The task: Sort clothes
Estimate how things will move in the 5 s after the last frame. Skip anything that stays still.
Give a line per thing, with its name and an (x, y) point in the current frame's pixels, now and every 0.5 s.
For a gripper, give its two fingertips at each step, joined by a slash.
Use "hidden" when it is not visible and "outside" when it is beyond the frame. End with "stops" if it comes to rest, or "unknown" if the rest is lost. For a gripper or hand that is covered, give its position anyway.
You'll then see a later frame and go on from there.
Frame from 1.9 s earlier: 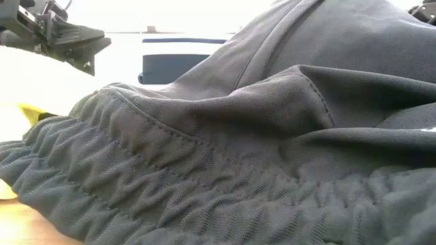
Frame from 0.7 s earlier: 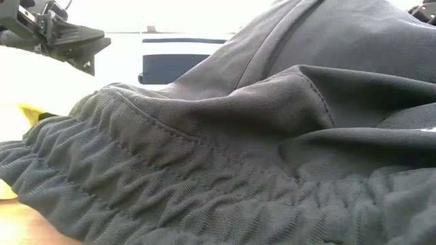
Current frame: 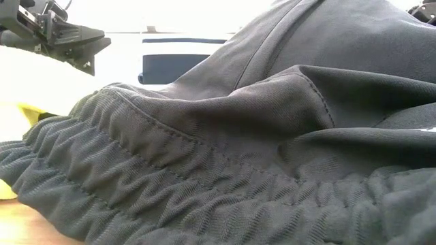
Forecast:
dark green garment: hidden hidden hidden hidden hidden hidden hidden hidden (138, 53) (149, 46) (169, 32)
robot's left gripper: (110, 41)/(104, 34) (110, 40)/(104, 34) (113, 34)/(108, 27) (118, 50)/(115, 43) (112, 77)/(109, 72) (108, 96)/(106, 91) (110, 106)/(104, 96) (105, 138)/(100, 136) (126, 58)/(126, 58) outside outside

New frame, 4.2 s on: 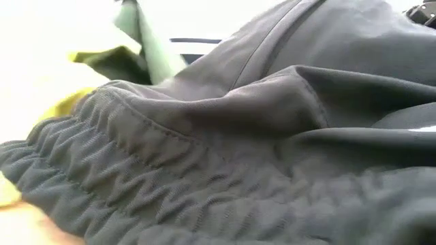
dark green garment: (138, 53) (158, 39) (178, 26) (194, 15) hidden hidden hidden hidden hidden hidden hidden
robot's left gripper: (139, 11)/(139, 11) outside outside outside (209, 21)/(209, 21) (206, 62)/(210, 59) (207, 16)/(211, 10) (170, 13)/(171, 3) (144, 52)/(141, 42) (144, 63)/(142, 54) (144, 64)/(142, 55)
robot's right gripper: (364, 67)/(351, 78) (364, 67)/(351, 78) (364, 67)/(351, 78) (364, 66)/(351, 77) (364, 66)/(351, 77) (363, 63)/(350, 74) (362, 60)/(350, 72) (362, 59)/(350, 71) (359, 44)/(347, 59) (356, 36)/(349, 51) (372, 67)/(373, 71)

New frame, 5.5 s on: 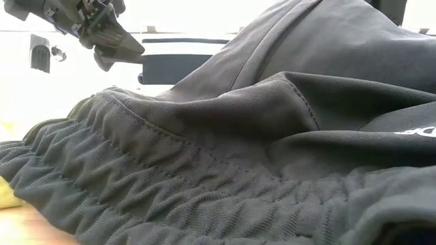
blue patterned cloth: hidden hidden (395, 22) hidden (255, 11) (242, 28) hidden hidden hidden hidden hidden
robot's left gripper: (146, 61)/(144, 51) (146, 61)/(144, 51) (146, 60)/(143, 53) (149, 55)/(147, 46) (155, 53)/(155, 45) (153, 54)/(152, 44) (151, 58)/(149, 49) (151, 60)/(149, 51) (151, 61)/(149, 51) (152, 67)/(150, 58) (151, 64)/(147, 54)
robot's right gripper: (369, 106)/(375, 105) (372, 157)/(377, 156) (370, 75)/(370, 76) outside outside (231, 13)/(232, 14) (228, 74)/(231, 76) (218, 118)/(226, 121) (227, 56)/(234, 63) outside/(285, 0) (344, 7)/(351, 14)

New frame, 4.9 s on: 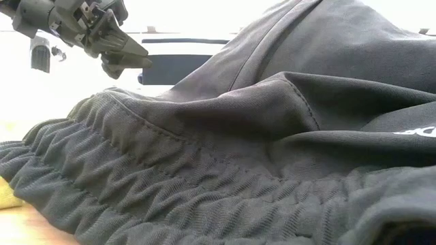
robot's right gripper: outside/(338, 4) (356, 59)/(364, 65) (346, 96)/(355, 101) (338, 142)/(349, 146) (328, 133)/(328, 133) (300, 34)/(300, 34) (258, 4)/(258, 4) (196, 31)/(196, 31) (202, 99)/(205, 101) (202, 91)/(211, 98) (236, 26)/(241, 35)

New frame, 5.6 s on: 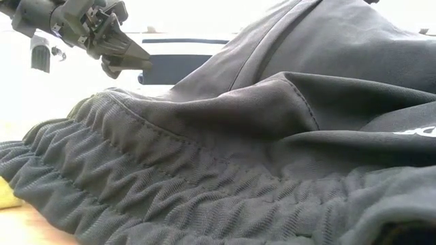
robot's right gripper: (311, 40)/(318, 47) (349, 103)/(362, 106) (363, 144)/(377, 145) (374, 162)/(380, 162) (367, 151)/(368, 152) (356, 141)/(361, 143) (346, 141)/(350, 142) (338, 137)/(342, 139) (329, 132)/(332, 134) (336, 136)/(339, 138) (335, 136)/(339, 138)

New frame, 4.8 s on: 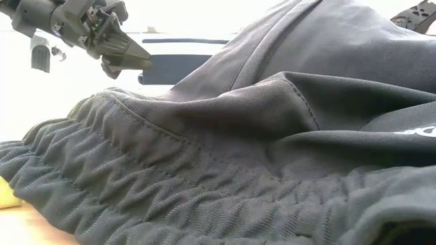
robot's right gripper: (335, 136)/(339, 138) (334, 136)/(339, 138) (333, 136)/(335, 137) (344, 156)/(346, 155) (346, 148)/(346, 148) (353, 150)/(362, 149) (368, 165)/(371, 164) (359, 104)/(359, 104) (319, 30)/(319, 30) (246, 39)/(248, 41) (243, 38)/(250, 43)

